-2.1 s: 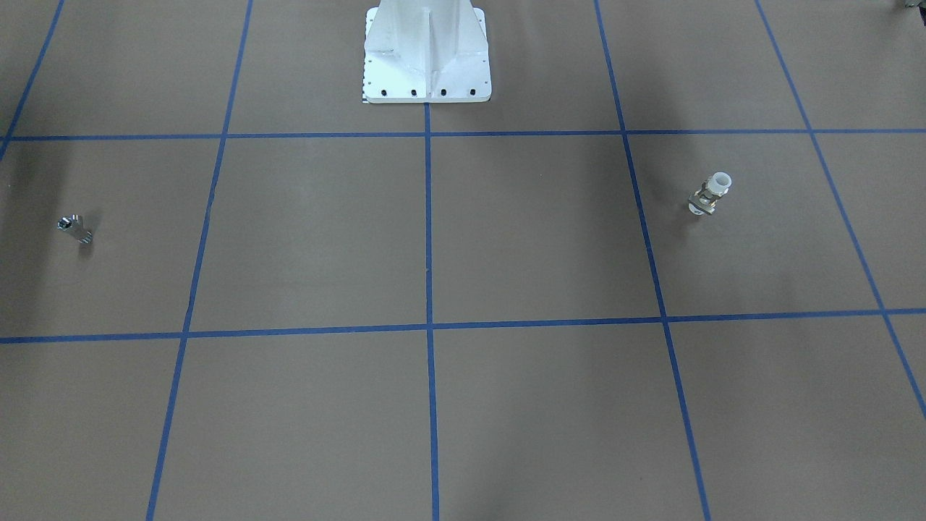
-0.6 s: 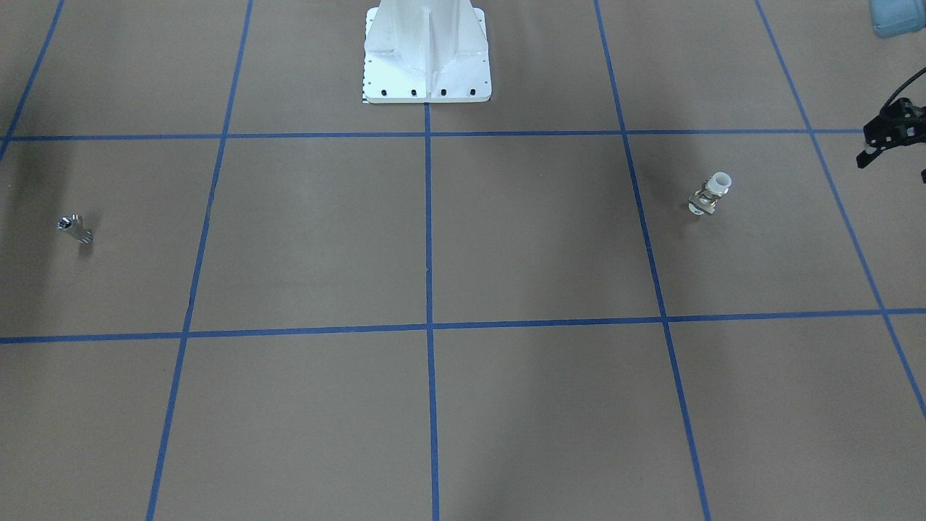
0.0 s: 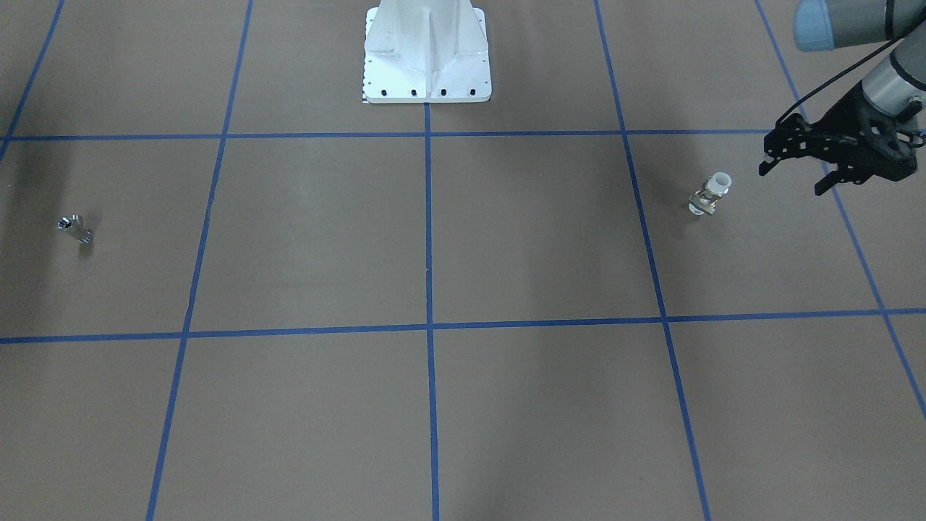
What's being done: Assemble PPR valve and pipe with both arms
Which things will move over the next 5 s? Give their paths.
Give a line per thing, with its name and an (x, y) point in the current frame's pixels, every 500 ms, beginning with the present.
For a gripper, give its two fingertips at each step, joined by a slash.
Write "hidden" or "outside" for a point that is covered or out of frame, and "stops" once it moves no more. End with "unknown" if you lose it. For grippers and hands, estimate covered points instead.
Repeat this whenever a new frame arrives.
white PPR valve with handle: (709, 194) (709, 194) (709, 194) (709, 194) (710, 192) (710, 190) (670, 189) (585, 187) (501, 186) (448, 209) (431, 222)
robot's left gripper: (814, 193)/(762, 174) (766, 193)/(717, 178) (746, 190)/(699, 176) (742, 195)/(696, 180) (736, 201)/(692, 188) (724, 200)/(700, 193) (714, 193)/(692, 187) (646, 198)/(622, 194) (521, 184)/(496, 183) (452, 213)/(428, 216) (448, 223)/(425, 227)

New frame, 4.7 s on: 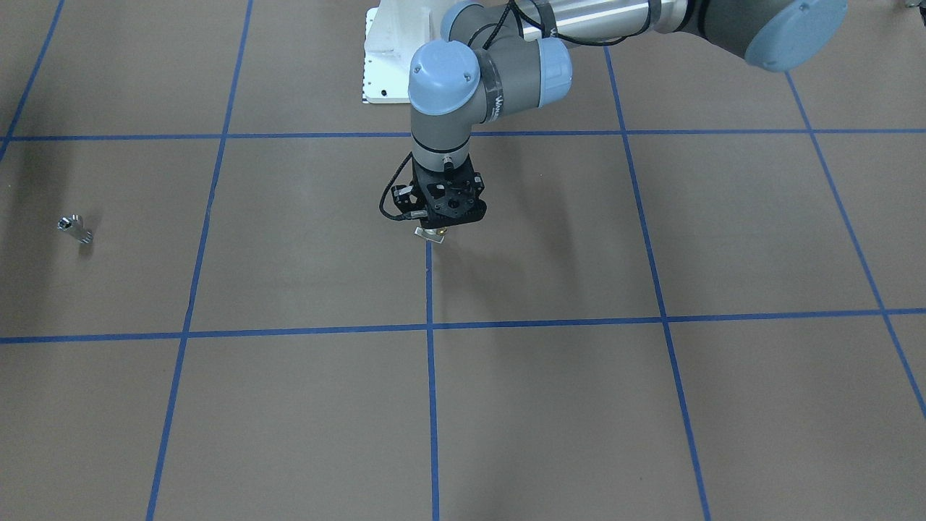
robot's left gripper: (449, 220)/(425, 224) (448, 223)/(424, 226) (445, 219)/(420, 223) (445, 213)/(412, 218) (446, 191)/(393, 195) (542, 133)/(485, 129) (670, 127)/(611, 113) (722, 130)/(663, 112) stops
robot's right gripper: outside outside outside outside outside outside outside (61, 209)/(5, 212) (82, 223)/(28, 226) (90, 226)/(41, 228) (84, 228)/(64, 229)

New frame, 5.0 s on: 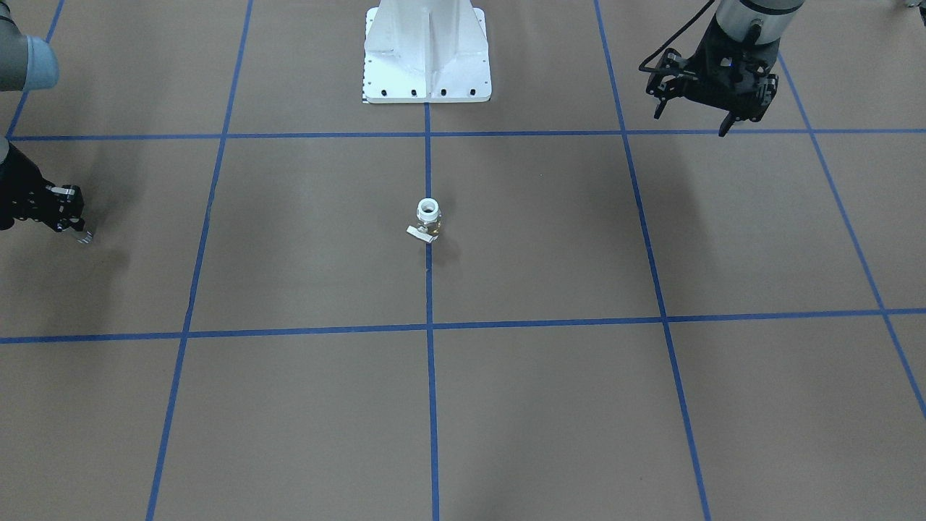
small chrome pipe fitting: (75, 229) (101, 226) (127, 223) (183, 214) (270, 200) (356, 185) (411, 183) (431, 194) (435, 197) (427, 196) (425, 195)
robot's left gripper: (718, 133)/(659, 117) (720, 134)/(661, 117) (796, 135)/(732, 128) (902, 132)/(834, 126) outside/(885, 131) outside/(885, 136) stops
robot's right gripper: (84, 228)/(63, 229) (92, 224)/(77, 225) (122, 220)/(107, 221) (184, 210)/(169, 208) (283, 184)/(267, 181) (368, 174)/(353, 169) (434, 182)/(419, 176) (455, 196)/(441, 189) (436, 195)/(422, 188) stops

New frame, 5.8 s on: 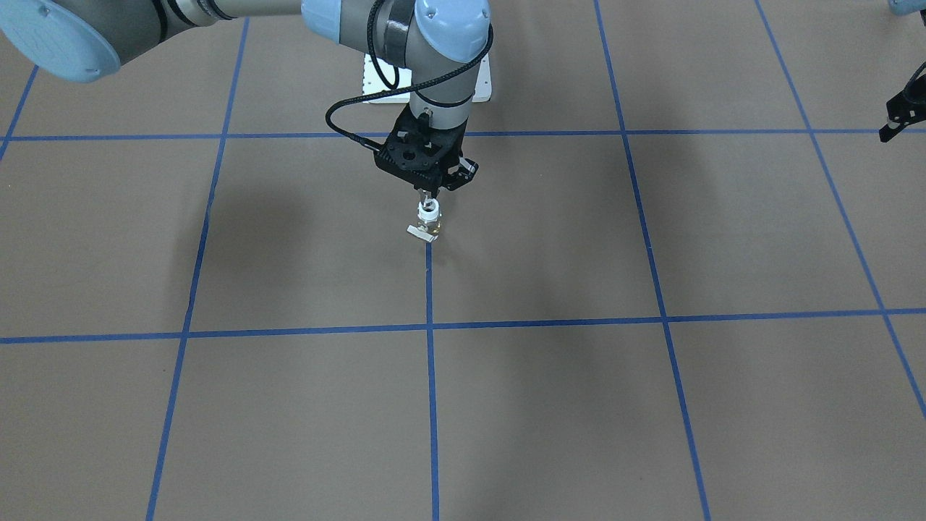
robot's left gripper: outside/(884, 138) outside/(884, 138) outside/(884, 138) outside/(884, 138) outside/(883, 138) outside/(884, 138) outside/(884, 138) outside/(895, 145) outside outside outside
robot's right gripper: (434, 193)/(420, 187) (436, 193)/(422, 186) (435, 196)/(420, 189) (436, 198)/(422, 192) (436, 197)/(422, 191) (441, 199)/(413, 187) (455, 196)/(403, 176) (396, 229)/(336, 210) (211, 269)/(141, 259) (11, 262)/outside outside

